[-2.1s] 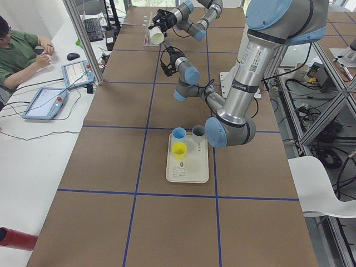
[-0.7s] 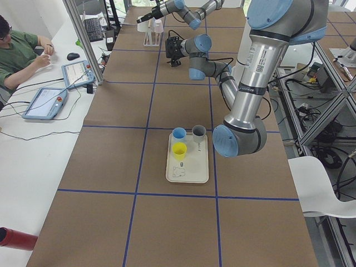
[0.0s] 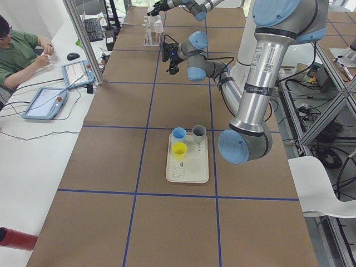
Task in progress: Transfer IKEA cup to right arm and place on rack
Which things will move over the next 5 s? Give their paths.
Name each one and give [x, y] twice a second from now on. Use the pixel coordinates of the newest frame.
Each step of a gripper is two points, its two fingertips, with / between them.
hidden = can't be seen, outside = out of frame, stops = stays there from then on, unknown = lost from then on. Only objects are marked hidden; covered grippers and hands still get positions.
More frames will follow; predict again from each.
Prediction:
white cup: [154, 17] [156, 23] [157, 26] [157, 27] stops
robot's right gripper: [148, 14]/[150, 9] [150, 20]/[152, 15] [152, 22]/[154, 17] stops

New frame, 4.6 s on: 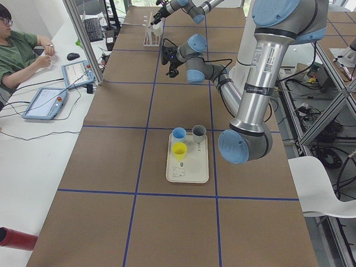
robot's left gripper: [167, 74]/[166, 59] [166, 79]/[165, 64] [165, 104]/[165, 89] [179, 132]/[178, 116] [182, 149]/[181, 134] [178, 160]/[178, 145] [176, 165]/[176, 150] [176, 165]/[176, 150] [178, 164]/[178, 149] [180, 163]/[180, 152] [180, 157]/[180, 157]
robot's right gripper: [152, 24]/[154, 18] [150, 22]/[153, 19] [152, 16]/[155, 18] [155, 15]/[158, 22] [158, 24]/[161, 31] [158, 27]/[161, 34] stops

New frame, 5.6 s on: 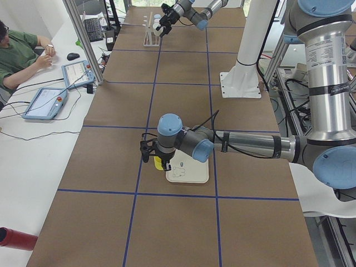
yellow cup: [160, 162] [145, 128] [131, 93] [132, 74] [140, 61] [146, 52] [150, 50] [153, 48] [155, 47] stops
robot's left gripper: [164, 165]/[164, 165] [139, 141]/[139, 140] [128, 106]/[128, 106] [134, 78]/[134, 77] [144, 65]/[144, 64] [151, 58]/[151, 58] [155, 56]/[155, 55] [157, 55]/[157, 55] [159, 53]/[159, 53] [160, 52]/[160, 51] [162, 58]/[157, 49]
robot's right gripper: [157, 30]/[160, 36] [156, 32]/[160, 39] [152, 36]/[157, 45] [150, 39]/[156, 48] [147, 39]/[154, 50] [147, 40]/[154, 51] [147, 40]/[154, 51] [147, 40]/[154, 51] stops

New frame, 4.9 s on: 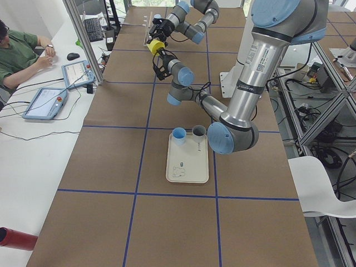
yellow cup: [156, 47] [151, 42] [143, 28] [134, 14] [136, 8] [140, 3] [141, 6] [141, 10] [143, 12] [143, 15] [144, 19]
robot's left gripper: [161, 56]/[158, 50] [162, 62]/[156, 49] [157, 66]/[151, 52] [148, 75]/[144, 59] [146, 80]/[143, 64] [147, 85]/[144, 69] [148, 88]/[145, 72] stops
robot's right gripper: [148, 44]/[153, 51] [143, 39]/[148, 46] [128, 22]/[132, 29] [126, 11]/[130, 12] [130, 3]/[134, 0] outside [137, 5]/[140, 1] [137, 8]/[140, 4] [138, 11]/[141, 7] [140, 12]/[143, 8] [141, 13]/[144, 8]

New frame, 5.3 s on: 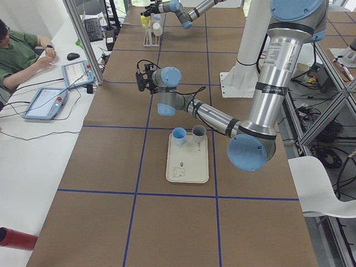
robot's left gripper: [149, 88]/[145, 72] [150, 88]/[147, 71] [151, 92]/[148, 75] [145, 108]/[142, 90] [158, 129]/[153, 112] [175, 127]/[171, 110] [177, 137]/[177, 120] [191, 142]/[190, 126] [196, 137]/[194, 123] [196, 141]/[193, 127] [199, 142]/[197, 129]
robot's right gripper: [142, 14]/[146, 8] [140, 9]/[144, 4] outside outside [144, 2]/[148, 8] [148, 11]/[152, 18] [149, 15]/[153, 22] [152, 18]/[155, 24] [154, 20]/[157, 27] stops

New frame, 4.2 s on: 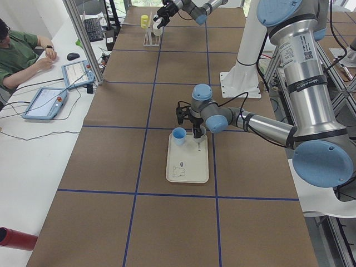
grey cup: [199, 133] [199, 133] [199, 133] [199, 130] [199, 124] [190, 111] [169, 88] [154, 65] [154, 53] [159, 48] [164, 44]
robot's left gripper: [195, 137]/[193, 123] [196, 142]/[194, 128] [200, 142]/[198, 130] [200, 141]/[199, 136] [204, 131]/[204, 131] [195, 117]/[195, 117] [171, 93]/[171, 93] [158, 69]/[158, 69] [157, 54]/[157, 54] [163, 53]/[163, 53] [168, 49]/[168, 49]
robot's right gripper: [154, 21]/[158, 28] [155, 22]/[158, 29] [155, 23]/[158, 29] [155, 24]/[158, 30] [155, 24]/[158, 30] [156, 26]/[159, 32] [159, 30]/[162, 37] [160, 27]/[163, 36] [160, 23]/[164, 34] [162, 23]/[166, 35] [165, 29]/[169, 41]

